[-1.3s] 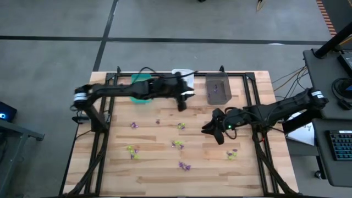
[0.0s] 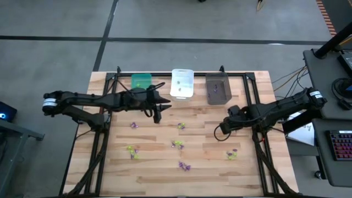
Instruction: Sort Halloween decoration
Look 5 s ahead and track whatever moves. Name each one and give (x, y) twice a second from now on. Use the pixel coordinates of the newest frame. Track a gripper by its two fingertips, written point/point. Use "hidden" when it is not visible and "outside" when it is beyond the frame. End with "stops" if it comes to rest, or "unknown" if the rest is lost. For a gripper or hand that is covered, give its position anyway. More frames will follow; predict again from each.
robot's right gripper: (230, 126)/(232, 125) (229, 124)/(231, 123) (229, 123)/(232, 122) (229, 122)/(231, 122) (229, 123)/(231, 122) (230, 123)/(231, 122) (225, 120)/(225, 120) (230, 121)/(231, 120) (229, 122)/(234, 120) (229, 123)/(234, 122) (230, 123)/(232, 122)

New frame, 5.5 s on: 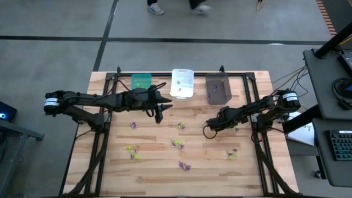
green toy spider: (234, 127) (229, 126) hidden hidden hidden hidden hidden (205, 122) stops
green toy spider: (234, 127) hidden hidden hidden hidden hidden hidden (205, 122) stops
robot's left gripper: (172, 102)/(172, 105) (172, 101)/(173, 105) (172, 102)/(172, 105) (172, 102)/(173, 105) (177, 107)/(177, 110) (190, 119)/(189, 122) (198, 120)/(196, 127) (205, 121)/(203, 128) (208, 121)/(206, 128) (208, 125)/(207, 125) (207, 126)/(207, 126)
robot's right gripper: (230, 123)/(230, 123) (224, 120)/(224, 120) (215, 119)/(215, 119) (220, 121)/(220, 121) (214, 118)/(214, 118) (210, 115)/(210, 115) (208, 122)/(208, 122) stops

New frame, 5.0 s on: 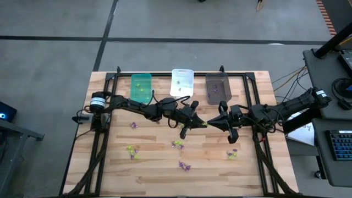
green toy spider: (205, 124) (203, 129) (202, 130) (203, 130) (203, 129) (202, 129) hidden hidden hidden hidden (221, 129)
robot's left gripper: (207, 126)/(207, 126) (204, 131)/(204, 131) (204, 131)/(204, 131) (205, 130)/(205, 130) (205, 130)/(205, 130) (205, 129)/(205, 129) (207, 120)/(207, 120) (216, 124)/(216, 124) (219, 126)/(219, 126) (218, 124)/(219, 129) (215, 118)/(215, 124)
robot's right gripper: (207, 123)/(207, 123) (204, 125)/(204, 124) (206, 129)/(206, 125) (204, 131)/(204, 127) (204, 129)/(204, 128) (202, 128)/(202, 128) (205, 128)/(205, 128) (209, 125)/(209, 125) stops

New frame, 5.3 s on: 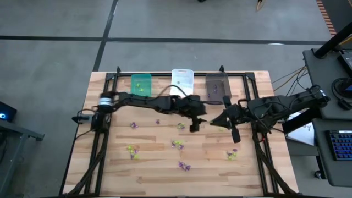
green toy spider: (210, 123) hidden hidden hidden hidden (148, 96) stops
robot's left gripper: (205, 114)/(206, 120) (176, 106)/(177, 113) (155, 104)/(156, 110) (149, 102)/(150, 108) (151, 103)/(152, 109) (154, 105)/(155, 110) (151, 109)/(153, 115) (151, 116)/(153, 121) (155, 119)/(156, 125) (158, 121)/(158, 127) (158, 121)/(158, 126)
robot's right gripper: (210, 124)/(210, 123) (194, 116)/(194, 116) (171, 99)/(171, 98) (153, 87)/(153, 87) (144, 91)/(145, 91) (146, 95)/(147, 90) (171, 104)/(172, 99) (192, 117)/(191, 112) (198, 122)/(198, 118) stops

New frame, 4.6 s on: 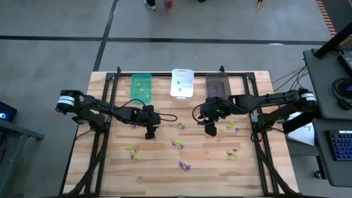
robot's left gripper: (158, 121)/(158, 127) (158, 121)/(158, 126) (159, 119)/(159, 124) (158, 120)/(159, 124) (159, 121)/(159, 124) (159, 121)/(159, 124) (158, 122)/(159, 123) (162, 122)/(162, 122) (173, 117)/(173, 117) (176, 120)/(176, 120) (178, 120)/(178, 120)
robot's right gripper: (198, 124)/(198, 119) (198, 124)/(198, 120) (198, 124)/(198, 120) (198, 124)/(198, 120) (198, 125)/(198, 121) (198, 127)/(198, 122) (198, 127)/(198, 123) (197, 127)/(197, 123) (185, 126)/(185, 121) (178, 123)/(178, 118) (178, 122)/(178, 118)

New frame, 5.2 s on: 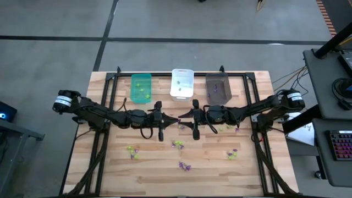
robot's left gripper: (178, 120)/(178, 120) (178, 120)/(178, 120) (178, 118)/(178, 120) (177, 118)/(178, 120) (177, 119)/(177, 122) (175, 120)/(176, 123) (175, 120)/(176, 123) (175, 120)/(176, 123) (175, 120)/(176, 123) (174, 121)/(175, 124) (162, 123)/(163, 126)
robot's right gripper: (178, 122)/(178, 118) (178, 120)/(178, 120) (178, 120)/(178, 120) (178, 120)/(178, 120) (179, 118)/(179, 118) (206, 90)/(206, 90) (216, 89)/(216, 89) (220, 94)/(220, 94) (220, 96)/(220, 95) (218, 95)/(222, 93) (214, 89)/(217, 88)

